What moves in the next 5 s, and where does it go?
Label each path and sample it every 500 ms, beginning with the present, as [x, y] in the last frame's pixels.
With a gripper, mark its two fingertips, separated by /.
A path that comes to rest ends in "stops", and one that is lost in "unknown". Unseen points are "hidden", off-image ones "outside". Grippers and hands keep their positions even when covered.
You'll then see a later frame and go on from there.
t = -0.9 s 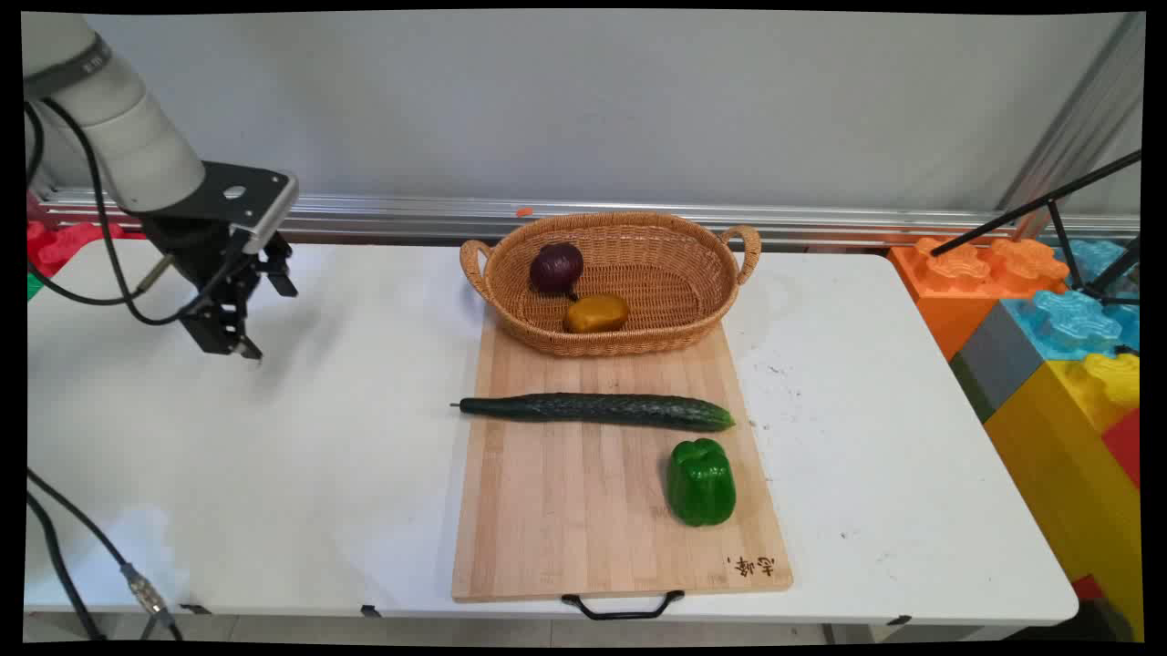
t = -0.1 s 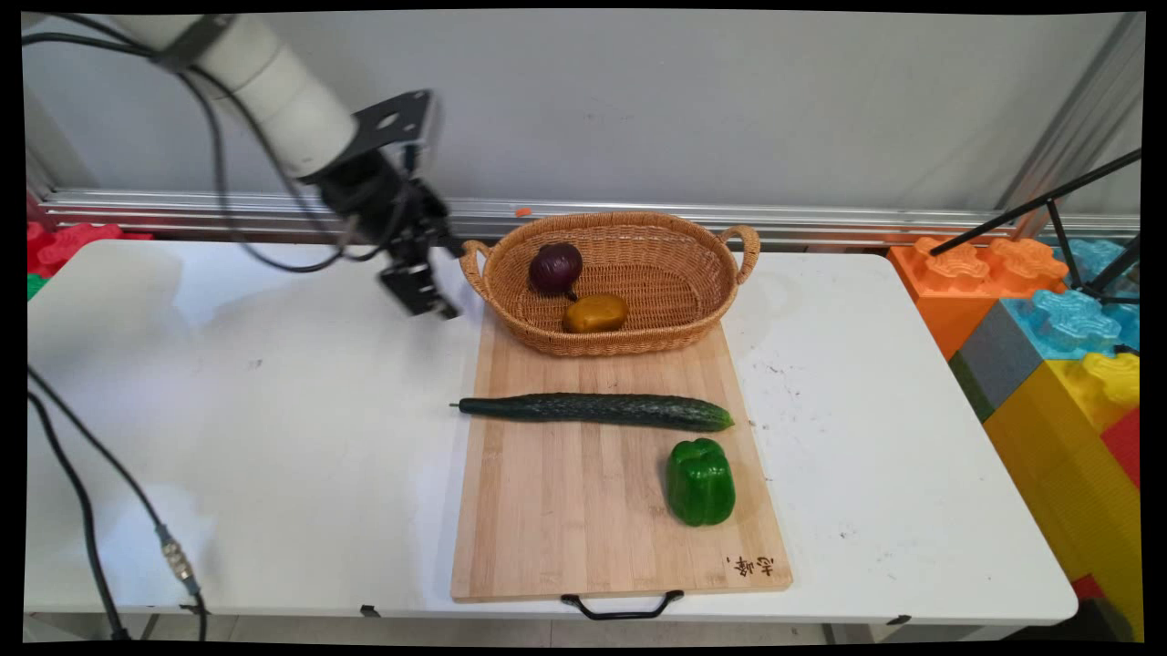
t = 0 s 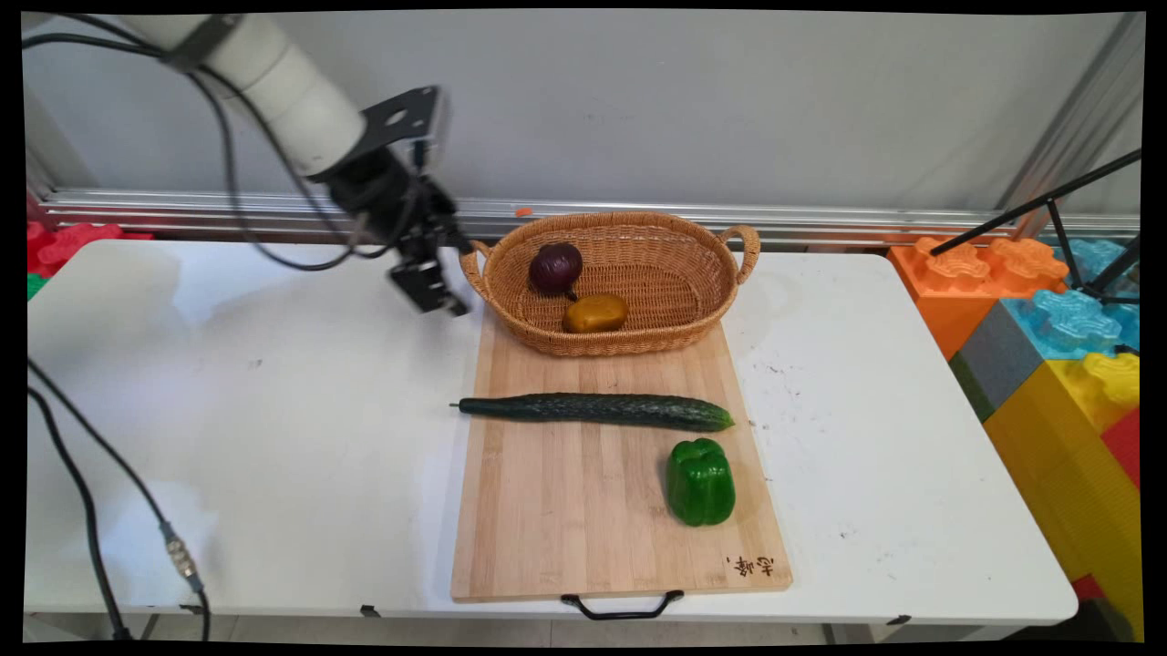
yellow-brown potato: [594, 315] [594, 315] [594, 315] [594, 315] [594, 315] [594, 315] [593, 315] [624, 286] [619, 274] [587, 325] [562, 395]
black robot gripper: [465, 312]/[474, 250] [549, 286]/[546, 229] [594, 293]/[577, 247] [617, 305]/[595, 265] [629, 316]/[604, 277] [631, 324]/[607, 286] [626, 323]/[610, 296] [658, 290]/[642, 267] [656, 281]/[639, 256] [619, 342]/[615, 303] [586, 424]/[595, 375]

